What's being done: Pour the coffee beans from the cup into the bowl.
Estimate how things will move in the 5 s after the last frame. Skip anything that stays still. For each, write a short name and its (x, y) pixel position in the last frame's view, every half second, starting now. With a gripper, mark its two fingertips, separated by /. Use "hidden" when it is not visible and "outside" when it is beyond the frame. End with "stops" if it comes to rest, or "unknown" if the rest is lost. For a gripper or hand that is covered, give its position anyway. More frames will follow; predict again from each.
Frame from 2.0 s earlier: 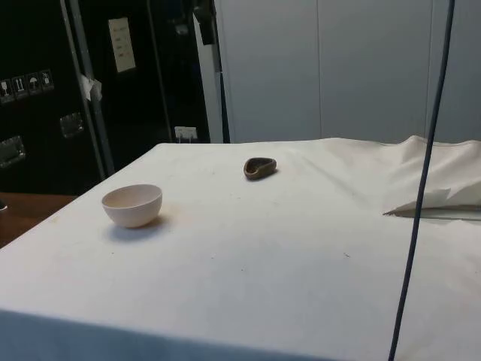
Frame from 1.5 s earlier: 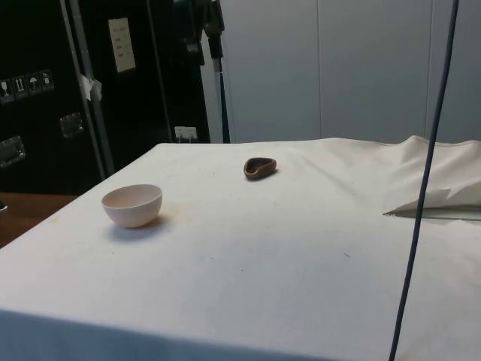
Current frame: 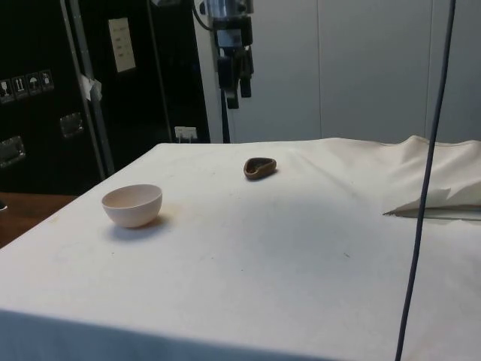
black two-finger gripper: (233, 108)/(246, 96) (241, 118)/(254, 106) (248, 127)/(260, 115) (254, 134)/(265, 125) (258, 143)/(269, 134) (260, 152)/(271, 143) (260, 158)/(270, 149) (259, 162)/(270, 152) (261, 161)/(270, 153) (265, 161)/(269, 156) (265, 159)/(268, 156)

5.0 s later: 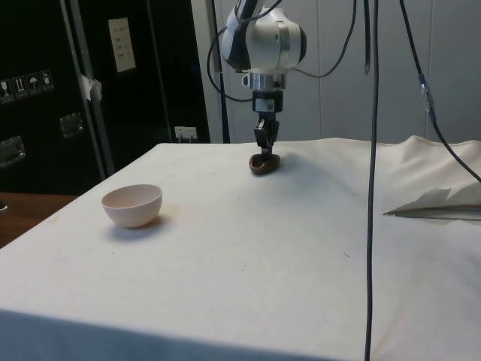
small brown cup: (265, 164) (260, 153) (251, 142) (238, 134) (224, 128) (212, 121) (199, 116) (188, 114) (179, 116) (167, 120) (157, 123)
black two-finger gripper: (265, 159)/(268, 156) (262, 149)/(265, 146) (253, 138)/(256, 135) (240, 130)/(243, 127) (227, 124)/(230, 121) (216, 117)/(219, 114) (203, 111)/(206, 108) (192, 109)/(195, 106) (182, 110)/(185, 107) (170, 114)/(173, 111) (161, 117)/(164, 114)

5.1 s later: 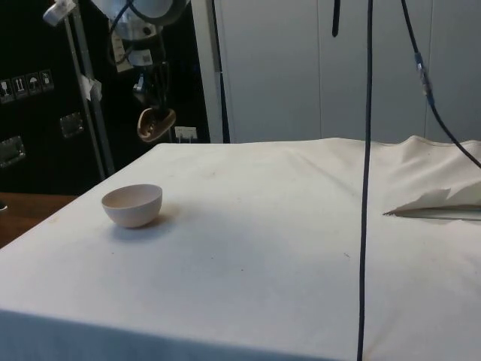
small brown cup: (156, 124) (150, 132) (145, 137) (143, 140) (142, 143) (140, 147) stops
black two-finger gripper: (159, 118)/(162, 115) (153, 125)/(156, 122) (148, 130)/(151, 127) (146, 133)/(149, 130) (144, 135)/(147, 132) (142, 137)/(145, 134) (140, 138)/(143, 135) (139, 138)/(142, 135) stops

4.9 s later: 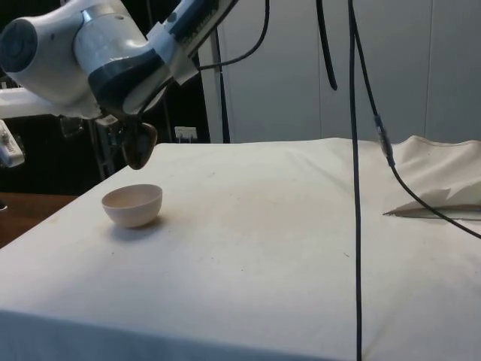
black two-finger gripper: (136, 136)/(139, 133) (135, 137)/(138, 134) (133, 136)/(136, 133) (132, 137)/(135, 134) (131, 140)/(134, 137) (130, 142)/(133, 139) (130, 144)/(133, 141) (129, 145)/(132, 142) (129, 147)/(132, 144) (129, 147)/(132, 144) (128, 143)/(131, 140)

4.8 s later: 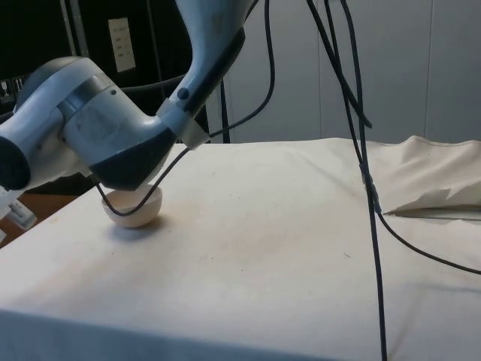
small brown cup: hidden hidden hidden hidden hidden (131, 97) (132, 94) (135, 90) (138, 95) (141, 100) (146, 99)
black two-finger gripper: (129, 147)/(132, 144) (127, 138)/(130, 135) (126, 129)/(129, 126) (125, 118)/(129, 115) (126, 107)/(129, 104) (128, 95)/(131, 92) (130, 87)/(133, 84) (133, 83)/(136, 80) (136, 86)/(139, 83) (139, 90)/(142, 87) (144, 89)/(147, 86)

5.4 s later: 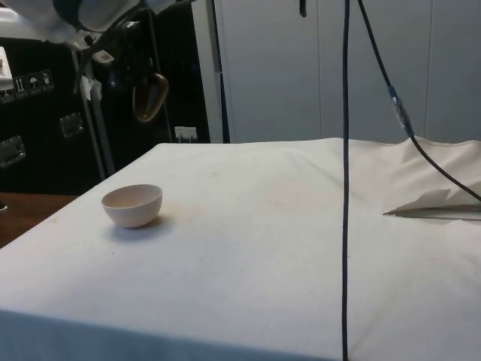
small brown cup: (150, 98) (160, 95) (171, 94) (180, 96) (186, 103) (187, 105) (190, 114) (193, 125) (197, 136) (198, 145) (198, 151)
black two-finger gripper: (149, 87)/(152, 84) (158, 84)/(161, 81) (170, 83)/(173, 80) (181, 84)/(184, 81) (189, 92)/(192, 89) (190, 94)/(193, 91) (193, 104)/(196, 101) (196, 115)/(199, 112) (199, 126)/(202, 123) (200, 135)/(203, 132) (200, 141)/(203, 138)

